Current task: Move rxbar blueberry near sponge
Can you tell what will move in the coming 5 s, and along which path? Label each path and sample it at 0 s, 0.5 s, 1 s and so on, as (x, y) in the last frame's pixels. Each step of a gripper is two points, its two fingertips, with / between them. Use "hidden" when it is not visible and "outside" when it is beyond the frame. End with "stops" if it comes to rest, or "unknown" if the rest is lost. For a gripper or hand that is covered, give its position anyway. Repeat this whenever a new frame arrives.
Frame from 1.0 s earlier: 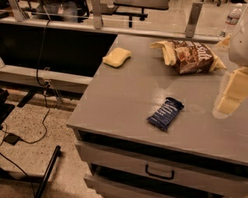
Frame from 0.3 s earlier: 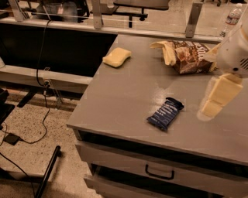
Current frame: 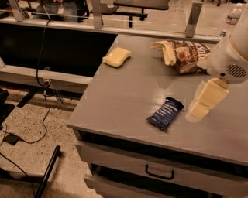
blue rxbar snack bar: (165, 114) (165, 114) (165, 114) (165, 114) (165, 114) (165, 114) (165, 113) (167, 108) (163, 93) (153, 80) (136, 69)
robot gripper: (191, 119)/(196, 66) (179, 127)/(189, 78) (170, 132)/(182, 85) (164, 134)/(174, 92) (158, 133)/(164, 102) (158, 128)/(160, 109) (159, 125)/(160, 109) (161, 121)/(162, 105) (157, 106)/(158, 90) (147, 91)/(149, 77) (130, 79)/(132, 67)

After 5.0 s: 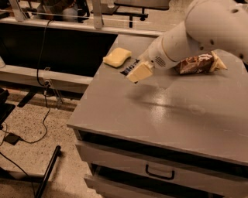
blue rxbar snack bar: (136, 69) (126, 65) (117, 63) (117, 66) (118, 67) (119, 67) (119, 68) (120, 70) stops
robot gripper: (130, 79)/(132, 67) (121, 75)/(123, 62) (113, 72)/(115, 61) (111, 74)/(114, 63) (112, 75)/(114, 64) (113, 75)/(115, 64) (112, 75)/(115, 64) (109, 78)/(118, 56) (110, 71)/(122, 48) (124, 59)/(143, 35) (135, 53)/(155, 27)

